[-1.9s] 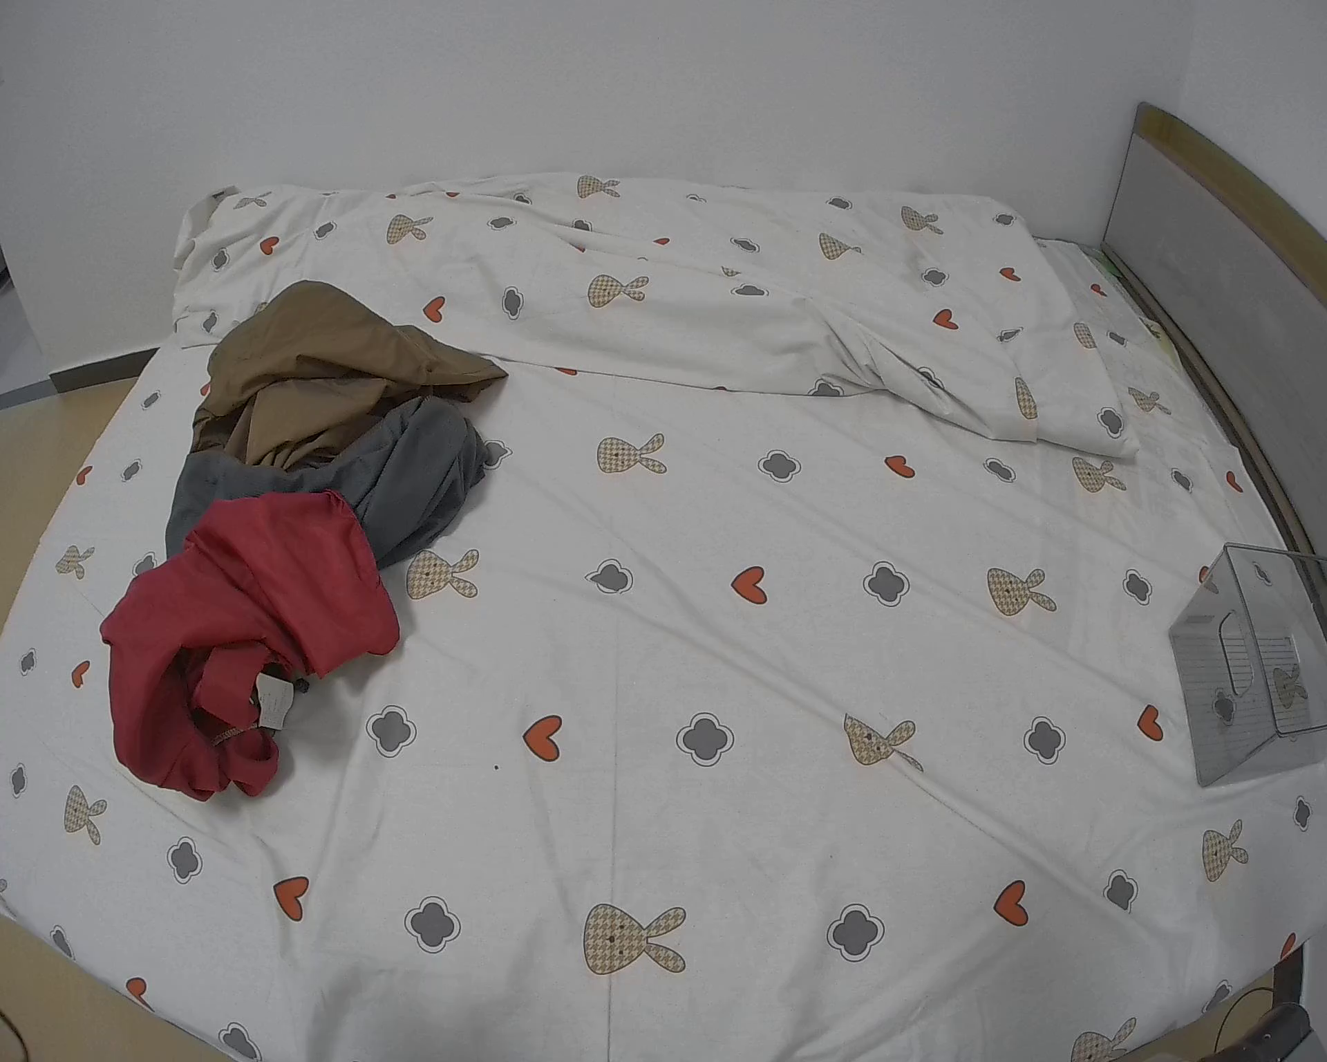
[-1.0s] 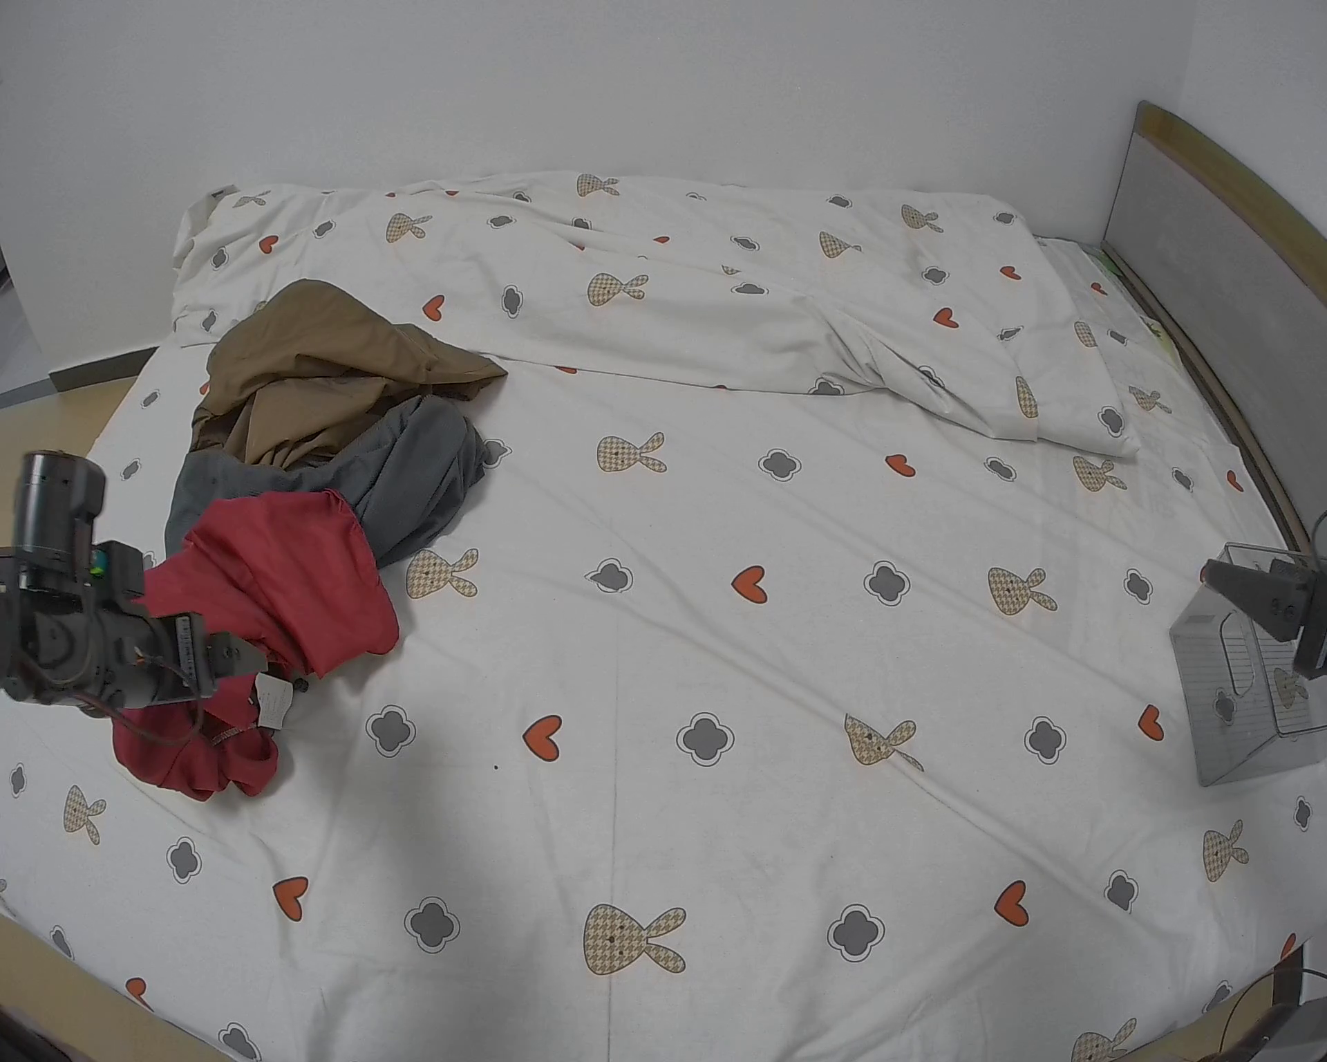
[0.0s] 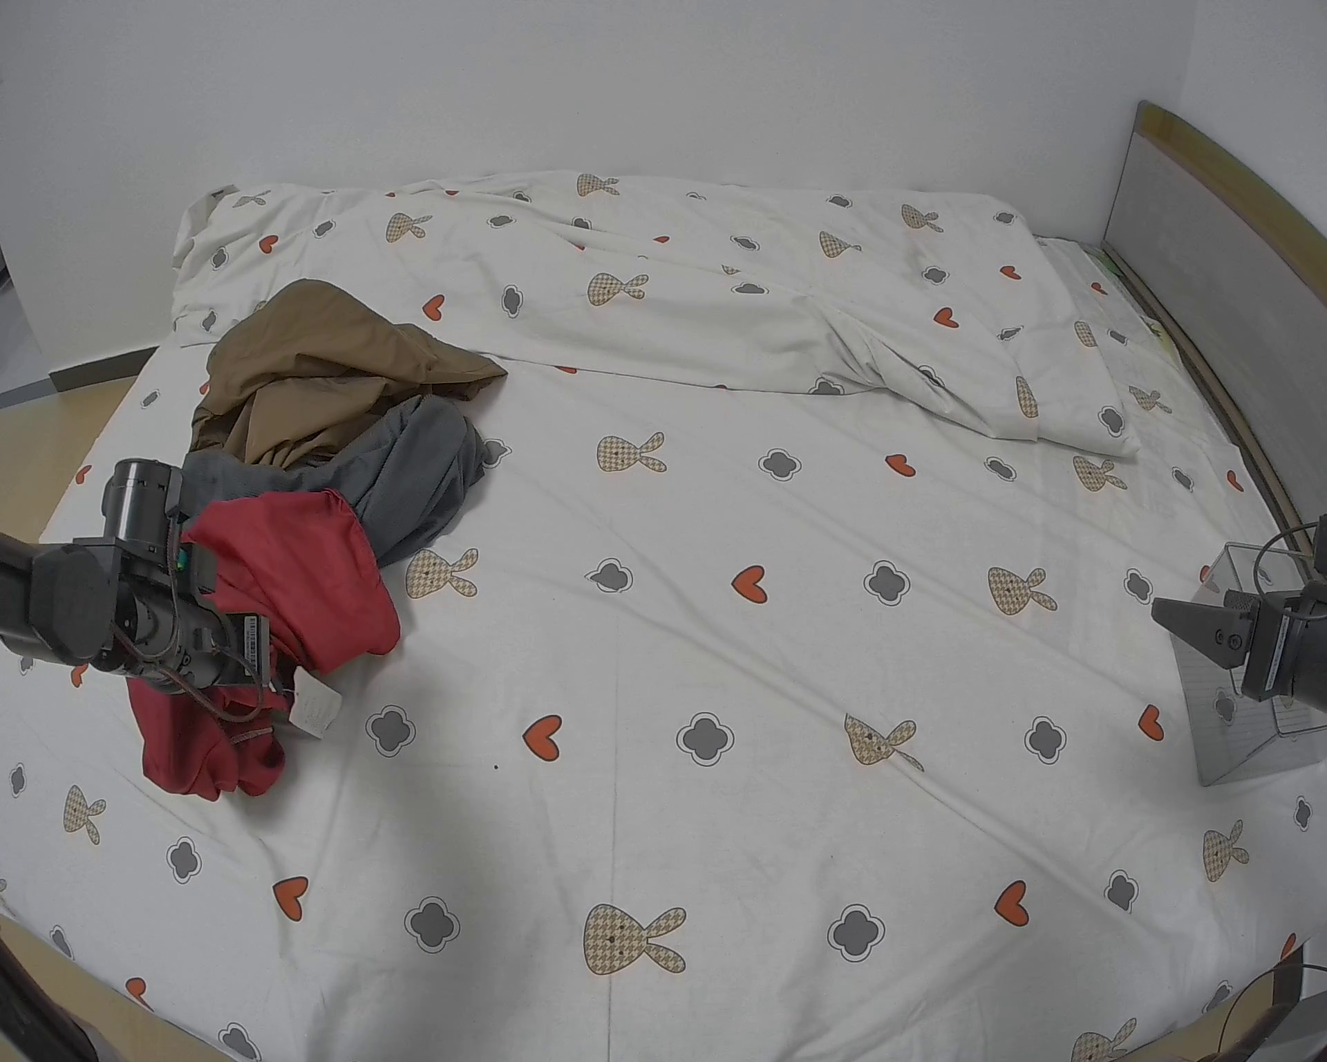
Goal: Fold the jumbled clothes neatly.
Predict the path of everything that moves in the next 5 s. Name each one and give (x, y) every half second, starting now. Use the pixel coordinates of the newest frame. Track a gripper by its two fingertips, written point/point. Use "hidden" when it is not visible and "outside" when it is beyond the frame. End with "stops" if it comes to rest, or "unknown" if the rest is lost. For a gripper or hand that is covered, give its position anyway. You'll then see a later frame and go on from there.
red button-up shirt: (255, 637) (328, 647) (535, 481) (580, 623) (560, 594) (525, 523) (506, 523) (487, 523) (478, 526) (517, 553) (639, 522)
robot's left gripper: (260, 656)/(267, 656) (334, 511)/(344, 511) (434, 191)/(447, 180) (614, 409)/(631, 404) (662, 437)/(680, 434) (484, 254)/(499, 243) (436, 219)/(450, 205) (429, 220)/(442, 206) (418, 247)/(431, 233) (418, 306)/(430, 295) (440, 297)/(454, 286)
robot's right gripper: (1164, 596)/(1234, 595) (1153, 609)/(1223, 603) (1116, 653)/(1190, 634) (1073, 705)/(1151, 673) (1005, 726)/(1084, 683) (877, 693)/(971, 655) (738, 678)/(842, 659) (659, 668)/(753, 659) (705, 641)/(712, 641) (805, 567)/(812, 568) (1121, 378)/(1125, 383)

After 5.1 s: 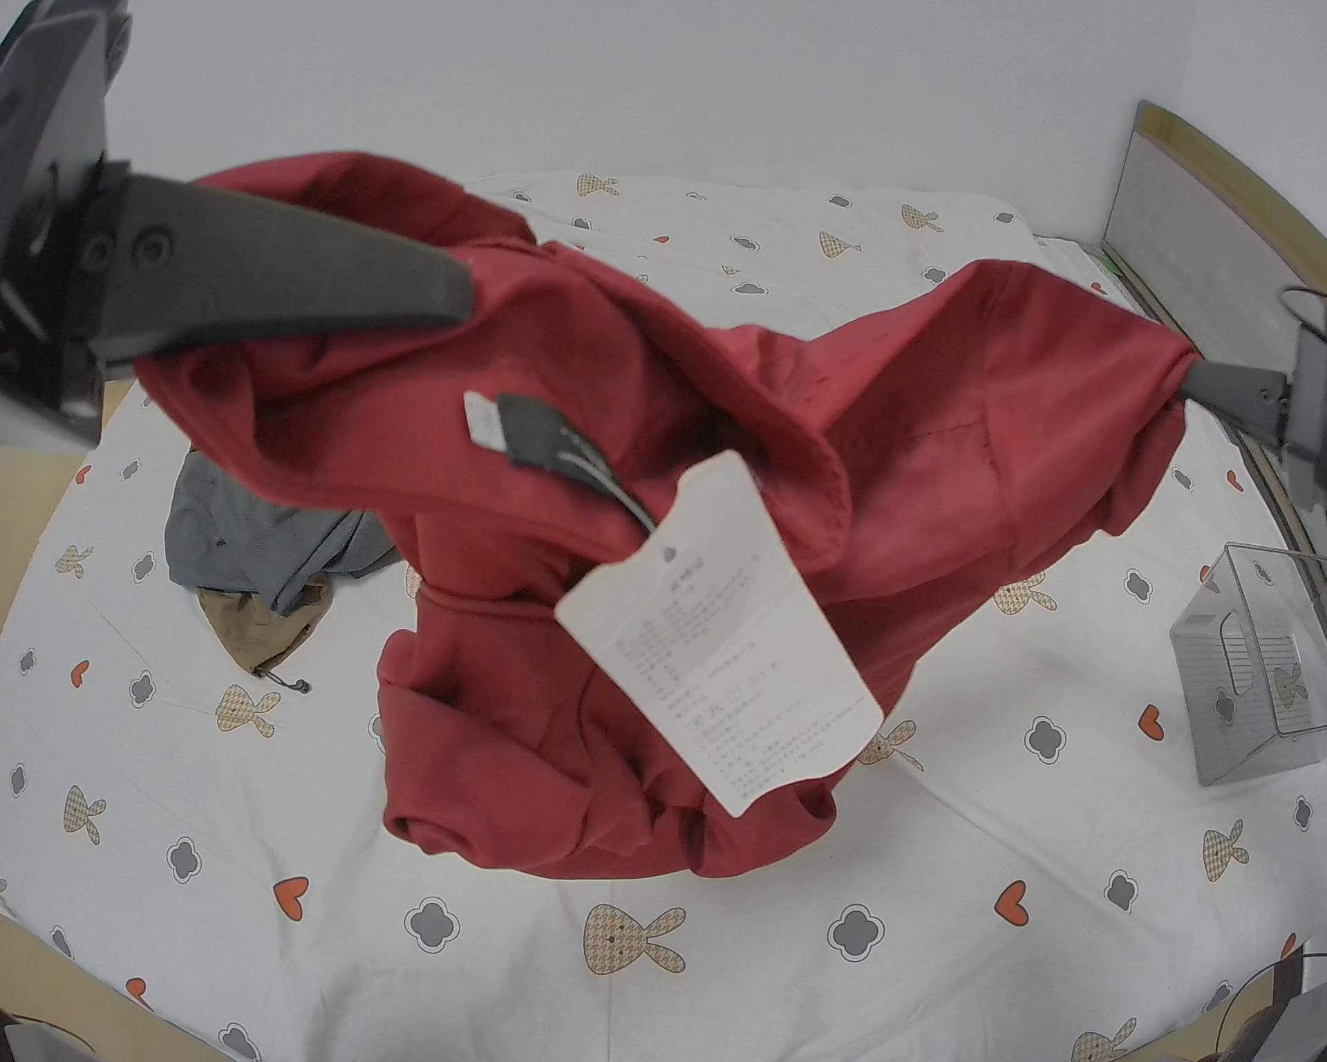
red button-up shirt: (668, 512) (644, 563) (620, 613) (610, 656) (620, 690) (626, 709) (626, 709) (623, 705) (619, 686) (628, 673) (647, 683)
robot's left gripper: (437, 265)/(450, 253) (381, 296)/(391, 285) (364, 492)/(374, 489) (282, 578)/(389, 548) (308, 611)/(409, 594) (384, 647)/(476, 627) (418, 686)/(500, 677) (457, 682)/(462, 682) (461, 588)/(467, 586) (536, 516)/(544, 512) (604, 556)/(613, 553)
robot's right gripper: (1174, 355)/(1177, 360) (1261, 300)/(1263, 306) (1056, 359)/(1061, 364) (816, 386)/(913, 429) (821, 497)/(921, 528) (879, 593)/(977, 612) (902, 592)/(998, 611) (906, 594)/(1002, 613) (885, 611)/(983, 624) (719, 572)/(834, 619) (672, 580)/(745, 611)

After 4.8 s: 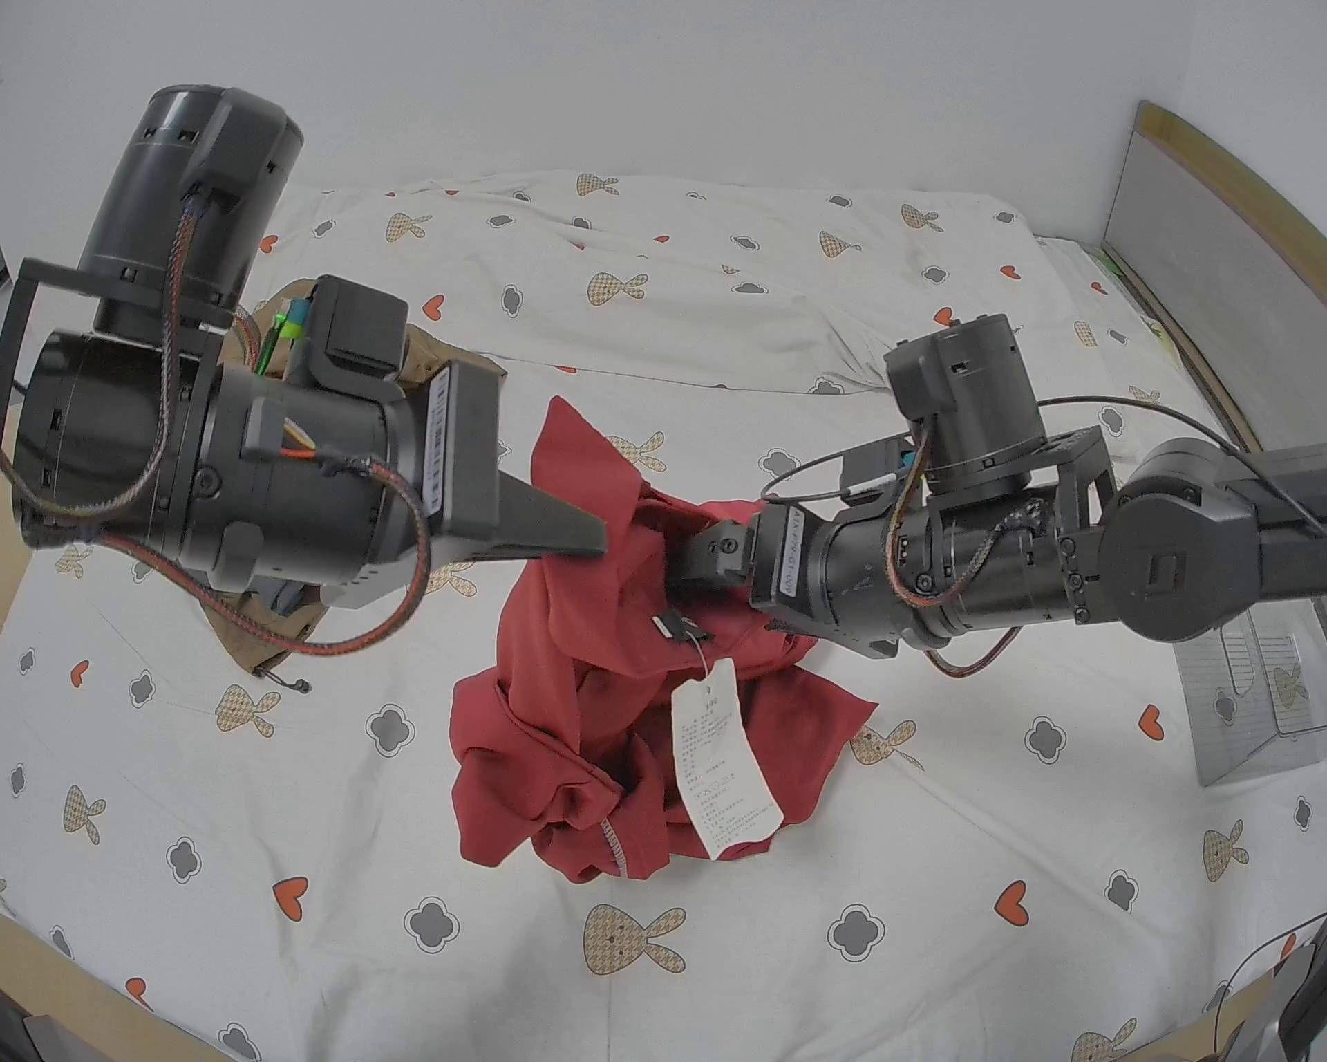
red button-up shirt: (641, 682) (656, 684) (729, 691) (819, 698) (835, 699) (825, 706) (817, 714) stops
robot's left gripper: (592, 531)/(601, 527) (607, 595)/(616, 592) (700, 674)/(710, 673) (622, 687)/(807, 688) (527, 652)/(678, 629) (486, 615)/(597, 580) (493, 656)/(594, 633) (543, 745)/(652, 758) (551, 749)/(660, 770) (552, 726)/(656, 744) (542, 720)/(642, 737)
robot's right gripper: (656, 558)/(771, 610) (774, 536)/(782, 540) (997, 498)/(1003, 503) (1018, 499)/(1024, 504) (1097, 496)/(1103, 500) (1069, 498)/(1144, 544) (1049, 582)/(1126, 618) (873, 741)/(967, 739) (846, 817)/(945, 804) (975, 711)/(1036, 709) (957, 706)/(1009, 699)

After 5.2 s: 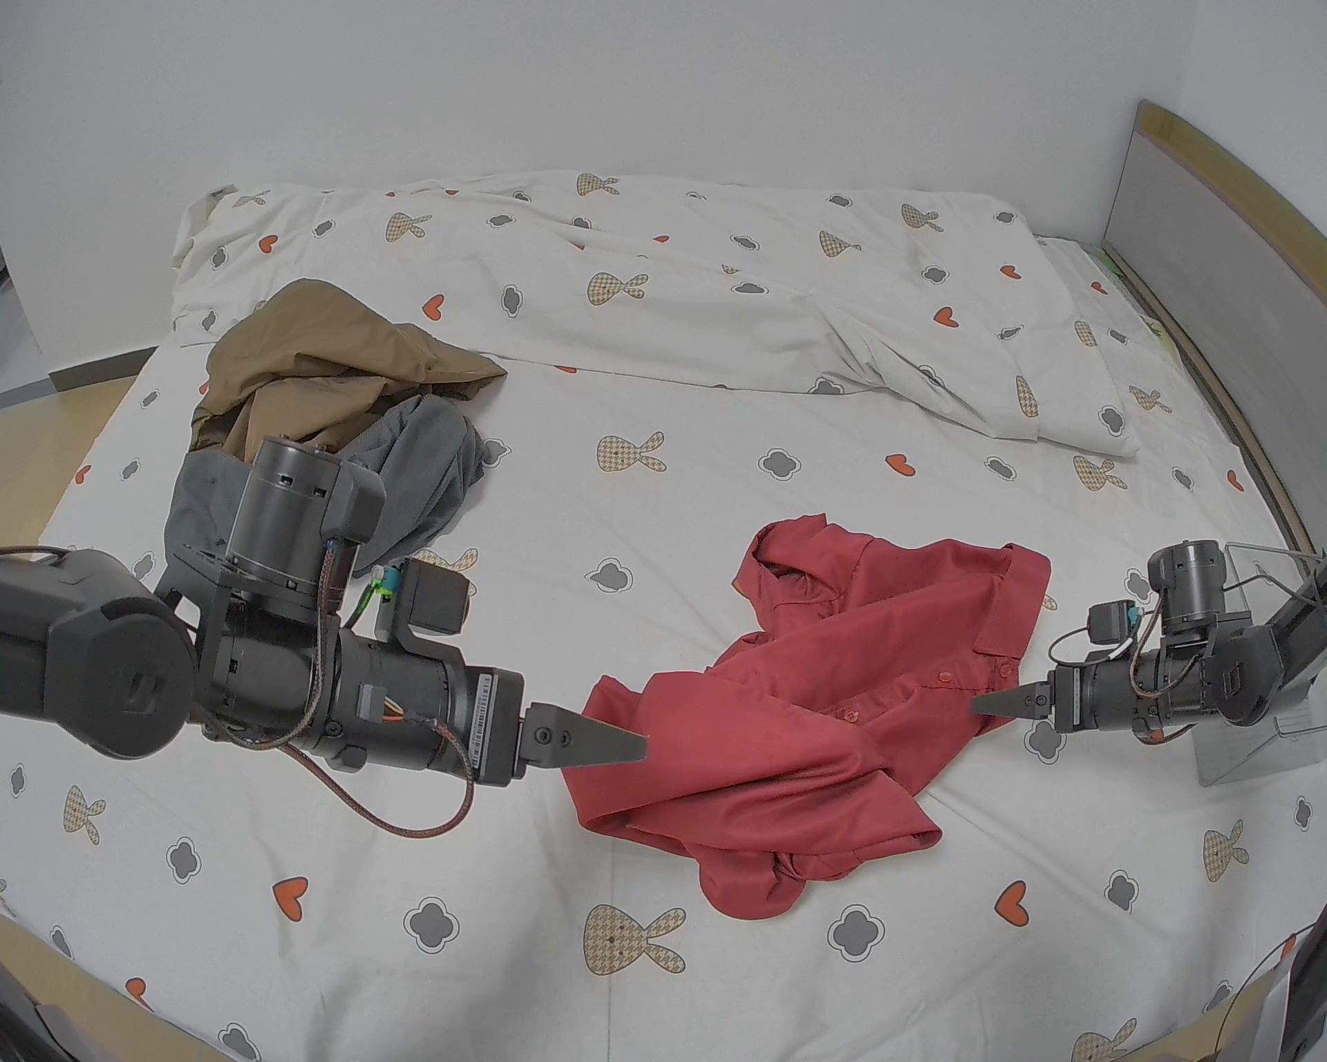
red button-up shirt: (817, 714) (817, 714) (818, 715) (823, 722) (870, 710) (863, 722) (858, 726) (858, 726) (862, 725) (855, 715) (825, 693)
robot's left gripper: (541, 722)/(641, 738) (541, 722)/(641, 739) (539, 722)/(640, 739) (538, 722)/(639, 740) (536, 717)/(637, 734) (536, 719)/(636, 736) (544, 725)/(642, 740) (581, 753)/(660, 736) (664, 747)/(700, 740) (681, 698)/(685, 698) (633, 572)/(637, 570)
robot's right gripper: (975, 695)/(1027, 691) (976, 696)/(1028, 694) (946, 715)/(981, 710) (1016, 690)/(1020, 690) (1112, 635)/(1116, 637) (1063, 676)/(1112, 689) (1115, 673)/(1164, 681) (1089, 694)/(1136, 684) (1052, 741)/(1101, 717) (969, 837)/(1041, 799) (921, 871)/(1003, 829)

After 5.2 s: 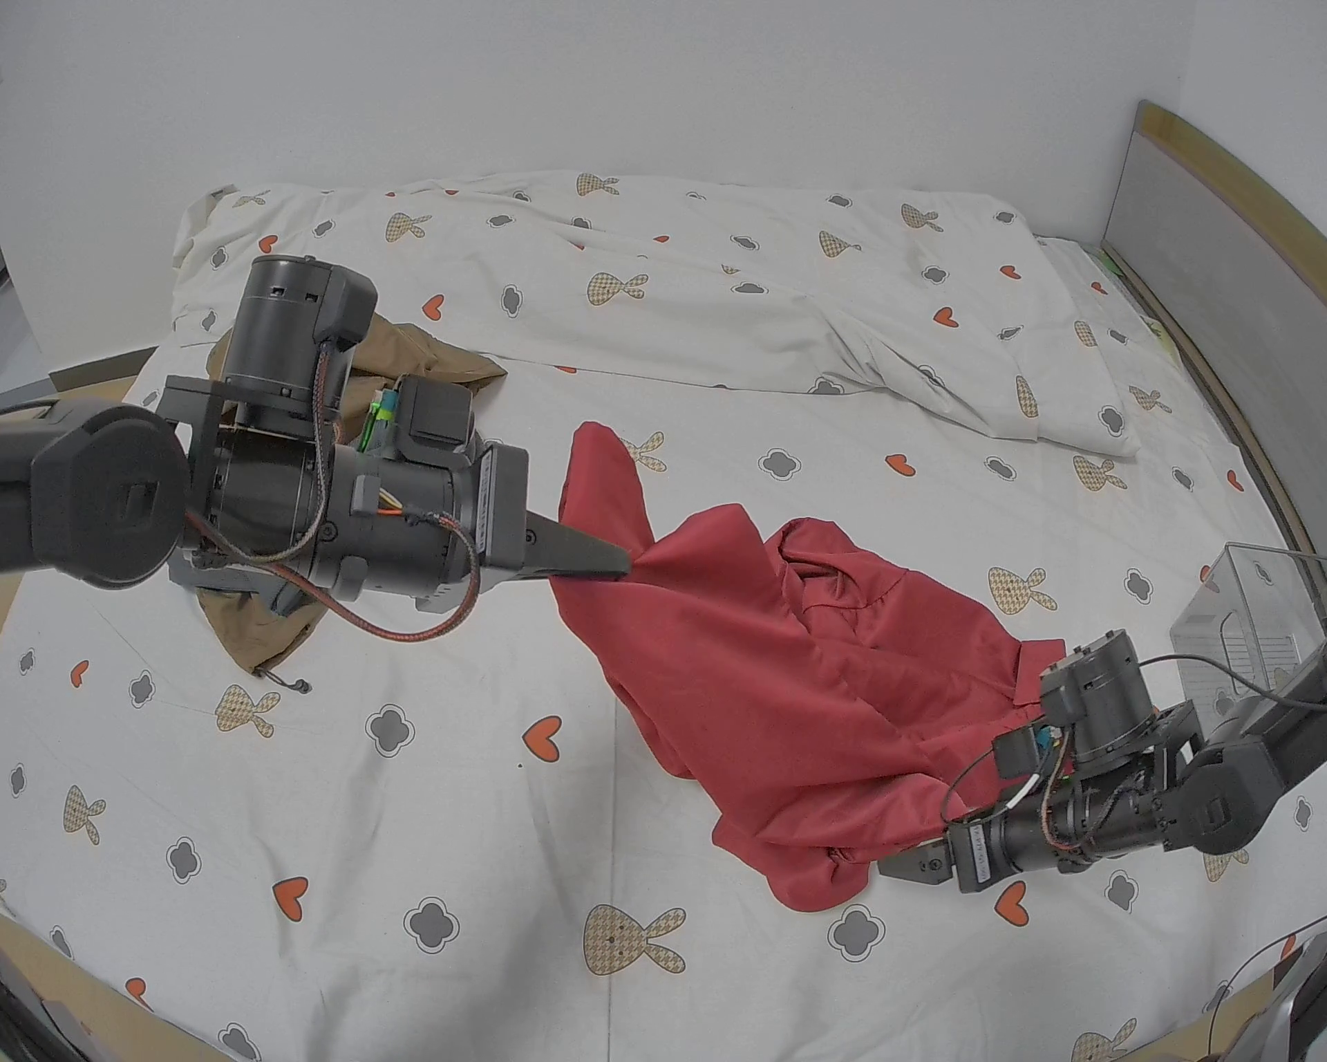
red button-up shirt: (813, 684) (807, 693) (807, 709) (815, 751) (808, 773) (773, 786) stops
robot's left gripper: (622, 555)/(626, 554) (617, 583)/(621, 581) (580, 578)/(583, 576) (520, 557)/(524, 556) (492, 598)/(506, 590) (428, 657)/(503, 633) (435, 690)/(507, 666) (441, 659)/(503, 633) (429, 641)/(489, 620) stops
robot's right gripper: (883, 855)/(970, 820) (808, 850)/(897, 830) (869, 833)/(875, 832) (951, 934)/(957, 933) (972, 950)/(996, 941) (953, 961)/(1016, 936) (1025, 793)/(1094, 783) (1020, 716)/(1075, 719) (1003, 716)/(1056, 717) (988, 726)/(1039, 726) (1017, 717)/(1020, 718)

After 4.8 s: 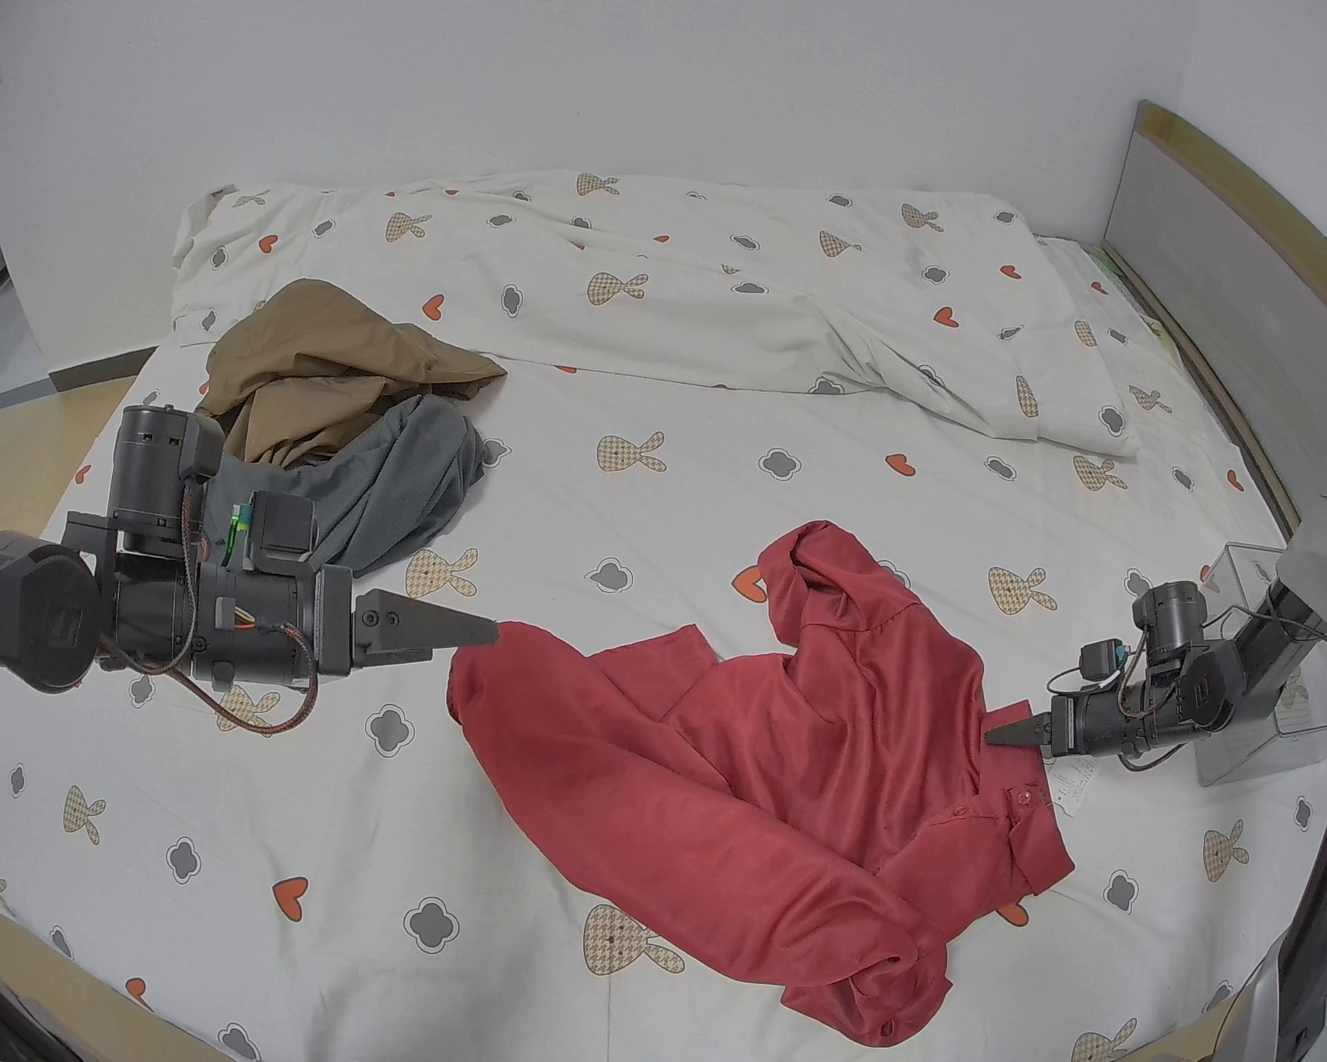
red button-up shirt: (773, 786) (787, 762) (810, 732) (812, 730) (813, 730) (813, 730) (813, 730) (813, 730) (821, 743) (838, 757) (838, 770)
robot's right gripper: (991, 728)/(1018, 729) (1050, 660)/(1054, 662) (1115, 536)/(1119, 539) (1100, 525)/(1133, 558) (1074, 614)/(1117, 644) (934, 858)/(1012, 826) (910, 944)/(992, 899) (932, 900)/(942, 895) (1002, 950)/(1012, 945) (1093, 957)/(1103, 952) (1095, 1001)/(1131, 972)

